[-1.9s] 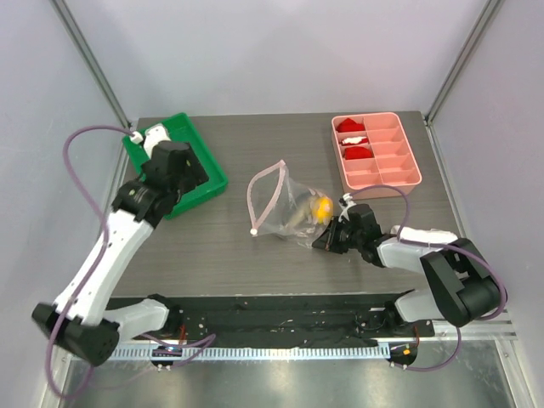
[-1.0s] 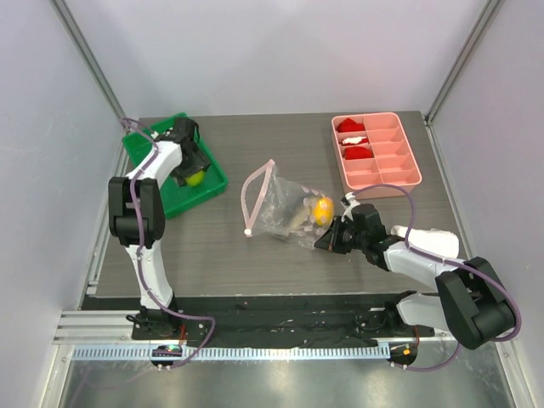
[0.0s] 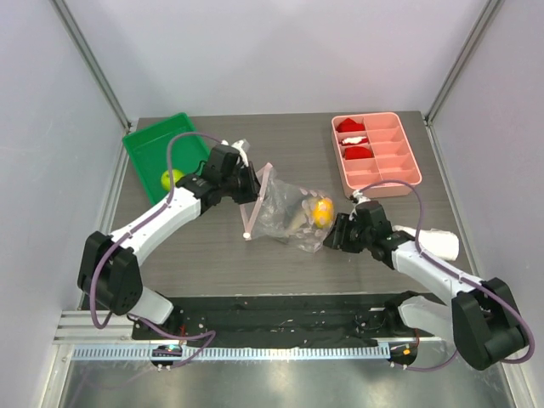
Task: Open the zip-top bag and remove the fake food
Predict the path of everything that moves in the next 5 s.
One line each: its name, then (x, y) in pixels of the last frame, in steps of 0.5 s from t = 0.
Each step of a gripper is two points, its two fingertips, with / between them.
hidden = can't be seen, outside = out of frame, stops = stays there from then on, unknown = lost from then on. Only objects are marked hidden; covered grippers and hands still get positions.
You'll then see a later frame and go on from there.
clear zip-top bag with pink dots: (286, 211) (292, 215) (295, 218) (298, 223) (297, 226) (295, 227) (289, 225) (282, 223) (277, 222) (280, 220) (282, 217)
yellow lemon: (322, 212) (324, 210) (325, 209) (326, 209) hidden hidden hidden (302, 218) (296, 220) (295, 217) (298, 210)
grey-beige fake food piece: (298, 220) (300, 223) (302, 225) (306, 228) hidden hidden (295, 240) (287, 238) (283, 238) (281, 235) (282, 231)
robot's left gripper: (267, 196)/(267, 196) (278, 214)/(278, 214) (290, 206)/(290, 206) (298, 212)/(298, 212) (296, 210)/(296, 210) (293, 207)/(293, 207) (278, 204)/(278, 204) (274, 223)/(274, 223) (277, 219)/(280, 219) (281, 229)/(282, 229) (280, 223)/(283, 222)
robot's right gripper: (325, 242)/(336, 244) (342, 219)/(348, 221) (313, 197)/(336, 199) (284, 202)/(309, 198) (283, 226)/(306, 218) (297, 224)/(298, 224) (278, 215)/(279, 215) (266, 205)/(267, 205) (263, 203)/(263, 203) (264, 197)/(264, 197) (259, 198)/(264, 197)

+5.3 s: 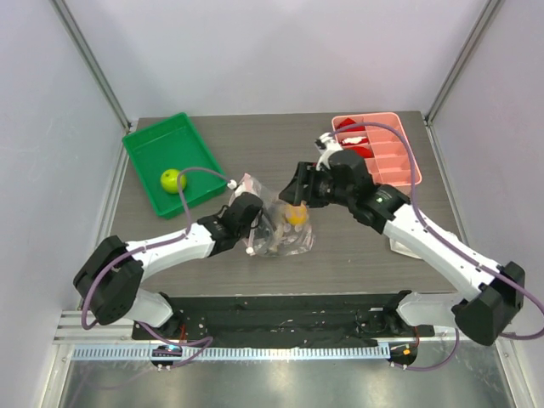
clear zip-top bag with pink dots: (273, 220) (277, 223) (274, 219) (273, 217) (278, 214) (288, 218) (298, 222) (300, 224) (301, 225) (301, 223) (298, 220)
yellow lemon: (297, 213) (298, 209) (288, 202) (290, 201) (298, 223) (311, 231) (322, 238) (324, 240) (318, 239) (311, 245) (303, 242)
grey-beige fake food piece: (279, 231) (280, 231) (280, 231) (280, 231) (282, 236) (293, 235) (304, 237) (307, 238) (305, 243) (302, 242) (297, 234)
robot's left gripper: (271, 228)/(275, 227) (270, 233)/(276, 232) (274, 226)/(281, 225) (271, 225)/(282, 222) (275, 220)/(290, 216) (286, 228)/(299, 226) (289, 234)/(302, 233) (293, 236)/(306, 236) (305, 241)/(318, 241) (309, 240)/(322, 240) (294, 227)/(308, 225)
robot's right gripper: (280, 196)/(297, 195) (315, 205)/(321, 206) (304, 195)/(322, 197) (290, 181)/(299, 184) (292, 206)/(297, 210) (312, 201)/(319, 204) (344, 218)/(356, 225) (354, 231)/(360, 235) (329, 237)/(335, 240) (318, 233)/(320, 234) (331, 230)/(346, 238)

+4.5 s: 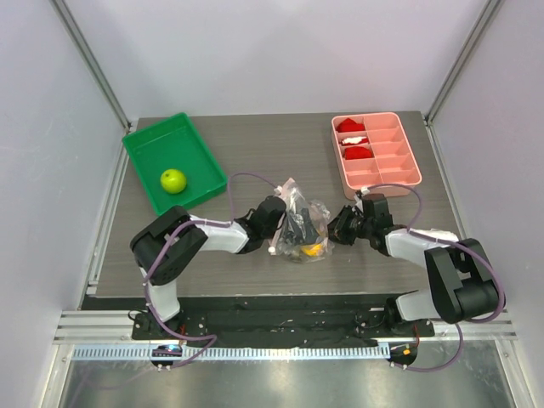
clear zip-top bag with pink dots: (301, 224) (298, 220) (295, 217) (286, 211) (270, 203) (265, 202) (282, 211) (286, 215) (285, 216) (282, 217) (270, 218)
yellow lemon: (312, 246) (303, 242) (295, 239) (281, 234) (260, 226) (259, 226) (281, 235) (282, 239) (279, 240) (275, 237) (270, 215)
grey-beige fake food piece: (302, 242) (297, 234) (293, 226) (285, 218) (273, 211) (270, 210) (286, 218) (288, 222) (286, 223) (282, 224) (269, 228)
robot's left gripper: (309, 240)/(322, 240) (294, 227)/(308, 225) (294, 227)/(308, 225) (266, 223)/(281, 220) (250, 220)/(266, 217) (251, 206)/(266, 200) (277, 226)/(292, 226) (275, 232)/(292, 233) (273, 231)/(290, 231) (269, 235)/(286, 237) (248, 216)/(267, 216)
robot's right gripper: (318, 233)/(320, 234) (331, 230)/(346, 238) (324, 247)/(334, 254) (329, 238)/(329, 238) (326, 231)/(327, 232) (328, 232)/(335, 235) (290, 161)/(307, 160) (273, 176)/(289, 172) (276, 189)/(290, 184) (284, 184)/(284, 184) (282, 191)/(282, 191)

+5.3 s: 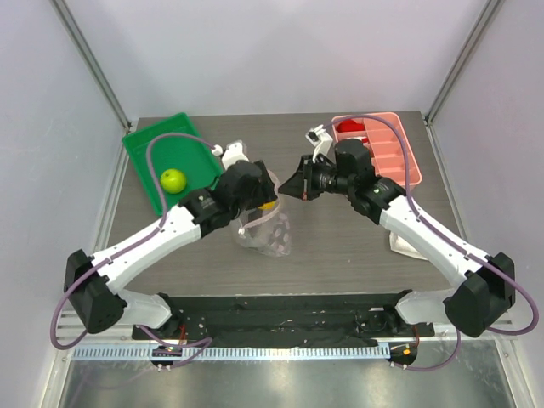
clear zip-top bag with pink dots: (263, 218) (279, 212) (297, 211) (305, 214) (305, 218) (305, 218) (304, 220) (296, 225) (290, 229) (289, 230) (286, 231)
yellow lemon: (266, 201) (248, 204) (218, 201) (200, 188) (198, 178) hidden (193, 171) stops
grey-beige fake food piece: (261, 231) (272, 219) (289, 215) (298, 214) (298, 217) (298, 217) (300, 220) (300, 226) (298, 231) (298, 235) (297, 236)
robot's left gripper: (256, 194)/(274, 188) (253, 199)/(270, 194) (194, 183)/(212, 173) (185, 185)/(199, 174) (185, 182)/(207, 166) (261, 186)/(261, 186) (287, 214)/(287, 214) (285, 203)/(285, 203) (279, 222)/(279, 222) (286, 219)/(286, 219) (286, 224)/(286, 224)
robot's right gripper: (280, 189)/(281, 189) (294, 188)/(294, 188) (309, 183)/(309, 183) (310, 188)/(310, 188) (305, 193)/(306, 193) (302, 193)/(302, 193) (295, 188)/(295, 188) (288, 190)/(288, 190) (287, 177)/(287, 177) (276, 210)/(287, 210) (270, 218)/(277, 216)

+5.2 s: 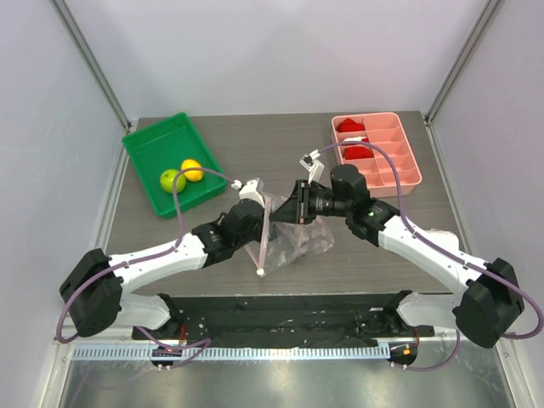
clear zip-top bag with pink dots: (286, 231) (289, 225) (288, 219) (275, 217) (274, 212) (273, 209) (273, 205) (271, 205) stops
grey-beige fake food piece: (297, 236) (295, 234) (292, 230) (287, 225) (289, 215) (291, 210) (290, 210) (288, 214) stops
robot's left gripper: (285, 226)/(285, 226) (279, 234)/(279, 234) (286, 243)/(286, 243) (277, 235)/(277, 235) (267, 229)/(271, 229) (267, 226)/(274, 224) (273, 220)/(281, 218) (276, 217)/(290, 213) (279, 215)/(287, 212) (280, 216)/(280, 216) (277, 216)/(277, 216)
robot's right gripper: (271, 217)/(273, 217) (273, 206)/(273, 206) (266, 194)/(266, 194) (265, 188)/(265, 188) (294, 181)/(309, 185) (304, 196)/(314, 199) (297, 192)/(303, 195) (291, 206)/(295, 208) (290, 211)/(290, 211) (306, 205)/(306, 206) (310, 215)/(327, 220)

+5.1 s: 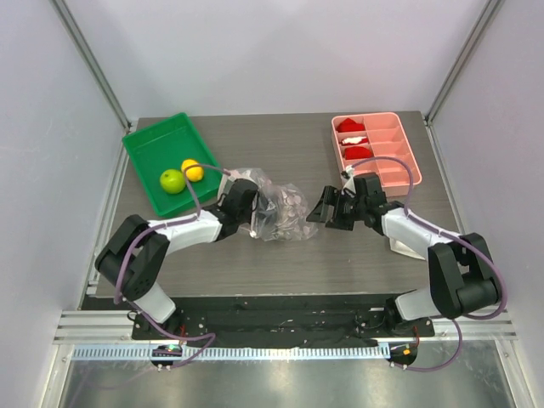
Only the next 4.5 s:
clear zip-top bag with pink dots: (269, 207) (271, 212) (269, 212) (268, 212) (268, 211) (267, 213) (278, 210) (285, 210) (292, 208) (292, 196)
grey-beige fake food piece: (287, 218) (286, 222) (285, 224) (284, 224) (283, 224) (284, 225) (289, 222) (302, 218) (307, 212) (306, 197)
robot's left gripper: (279, 216)/(279, 216) (280, 224)/(281, 223) (273, 222)/(279, 220) (276, 218)/(279, 217) (278, 215)/(278, 215) (277, 219)/(277, 219) (276, 222)/(276, 222) (263, 208)/(263, 208) (272, 218)/(272, 218) (272, 219)/(274, 218)
robot's right gripper: (308, 219)/(326, 225) (303, 203)/(317, 208) (295, 207)/(300, 209) (293, 209)/(297, 210) (292, 209)/(304, 213) (304, 230)/(319, 234) (318, 228)/(319, 228) (333, 220)/(333, 220) (323, 200)/(337, 205) (317, 179)/(336, 184)

